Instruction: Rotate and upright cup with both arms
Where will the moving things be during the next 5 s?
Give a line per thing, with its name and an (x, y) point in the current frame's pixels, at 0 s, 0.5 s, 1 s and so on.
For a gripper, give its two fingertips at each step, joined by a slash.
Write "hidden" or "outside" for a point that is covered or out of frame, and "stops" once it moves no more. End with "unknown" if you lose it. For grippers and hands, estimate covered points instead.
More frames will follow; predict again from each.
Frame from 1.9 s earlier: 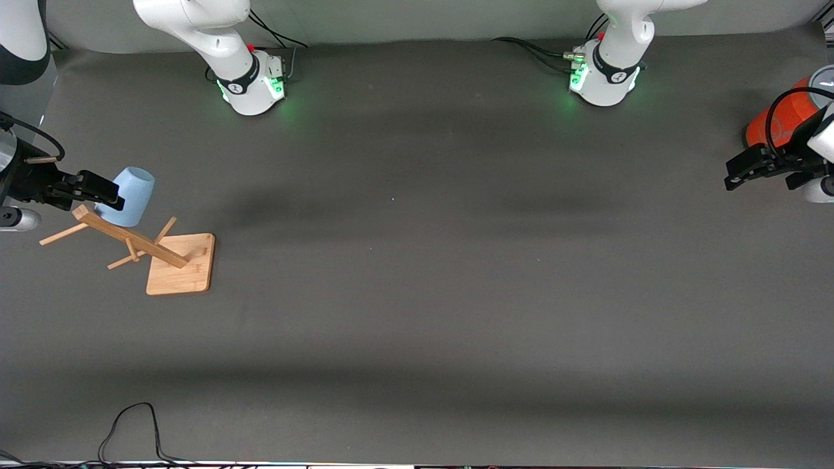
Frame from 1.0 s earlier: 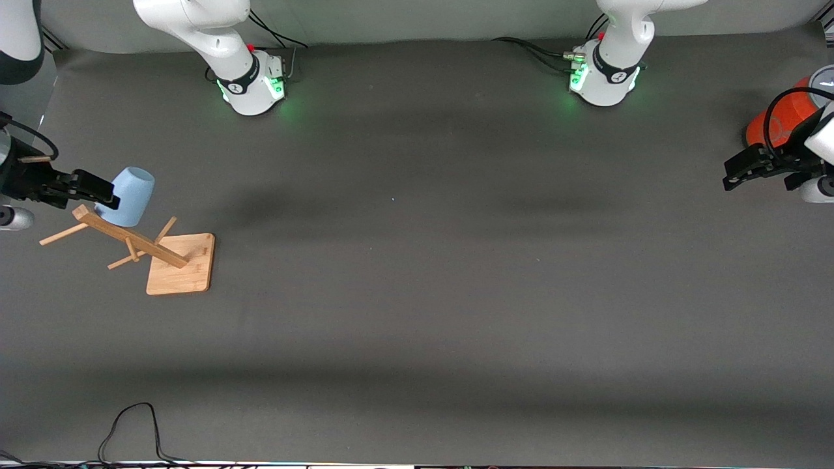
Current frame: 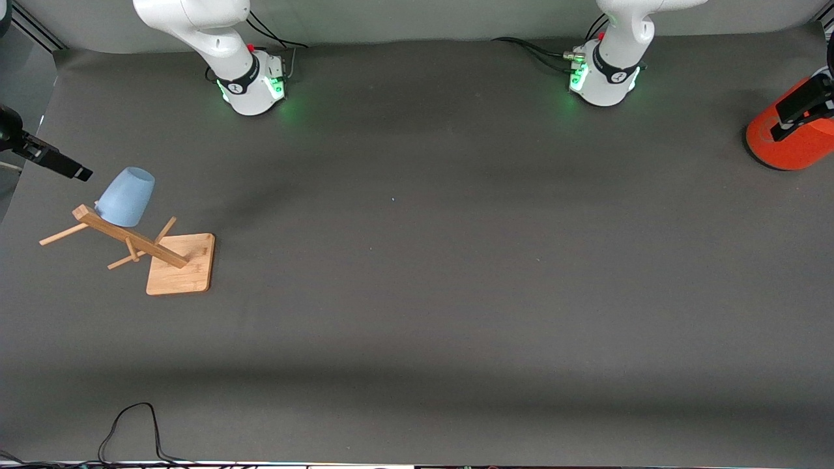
light blue cup: (126, 195) (126, 195) (126, 195) (126, 195) (126, 195) (125, 193) (148, 168) (223, 144) (324, 156) (402, 180) (434, 191)
robot's left gripper: (775, 137)/outside (757, 165)/(819, 163) (749, 182)/(808, 180) (741, 192)/(799, 190) (742, 191)/(800, 190) (743, 189)/(802, 187) (743, 189)/(801, 187) (743, 189)/(801, 187) (742, 189)/(800, 187) (739, 195)/(796, 194) (735, 198)/(791, 196)
robot's right gripper: (51, 155)/(87, 176) (74, 163)/(101, 191) (107, 179)/(130, 205) (113, 185)/(135, 211) (120, 191)/(138, 213) (118, 189)/(137, 211) (139, 163)/(158, 187) (215, 135)/(228, 164) (319, 143)/(325, 175) (400, 166)/(402, 197) (430, 180)/(431, 206)

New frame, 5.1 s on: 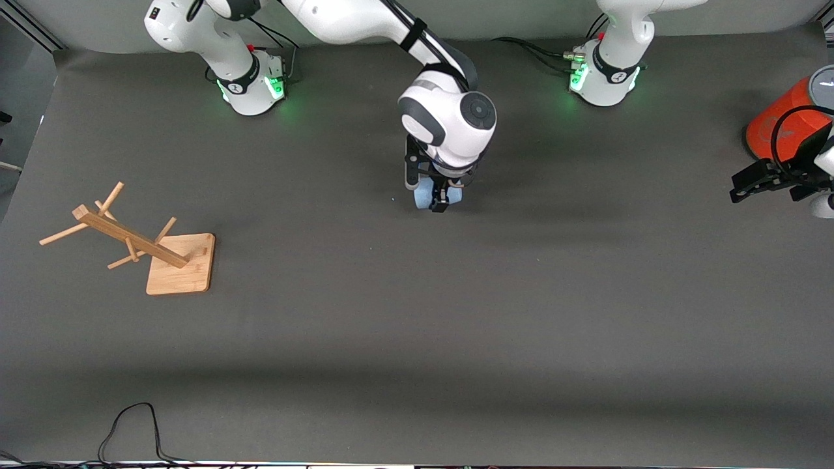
robot's left gripper: (735, 198)/(791, 196) (734, 199)/(790, 197) (734, 199)/(789, 198) (734, 199)/(789, 198) (733, 200)/(789, 198) (730, 201)/(786, 199) (716, 203)/(771, 200) (637, 220)/(688, 215) (574, 219)/(623, 213) (458, 188)/(501, 176) (404, 188)/(436, 175)
robot's right gripper: (432, 181)/(432, 207) (432, 192)/(432, 217) (433, 193)/(432, 222) (436, 193)/(435, 224) (413, 169)/(414, 205) (331, 160)/(341, 203) (189, 166)/(215, 206) (98, 169)/(136, 195) (71, 194)/(116, 201) (63, 203)/(111, 203) (63, 203)/(111, 201)

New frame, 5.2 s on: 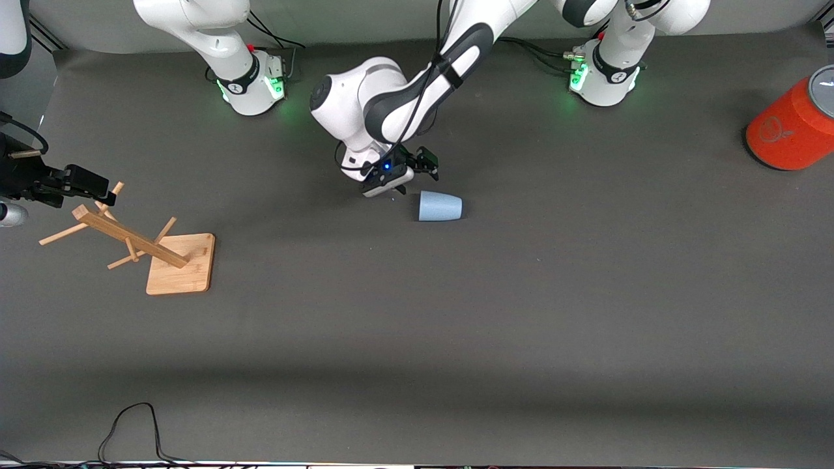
light blue cup: (440, 206) (440, 206) (444, 214) (449, 222) (451, 228) (440, 216) (431, 208) stops
robot's left gripper: (406, 191)/(436, 178) (416, 204)/(443, 193) (432, 204)/(440, 200) (441, 208)/(444, 207) (460, 221)/(463, 220) (452, 207)/(455, 206) (440, 201)/(443, 199) (438, 200)/(443, 198) (426, 199)/(454, 189) (465, 198)/(506, 193) (606, 236)/(656, 231)

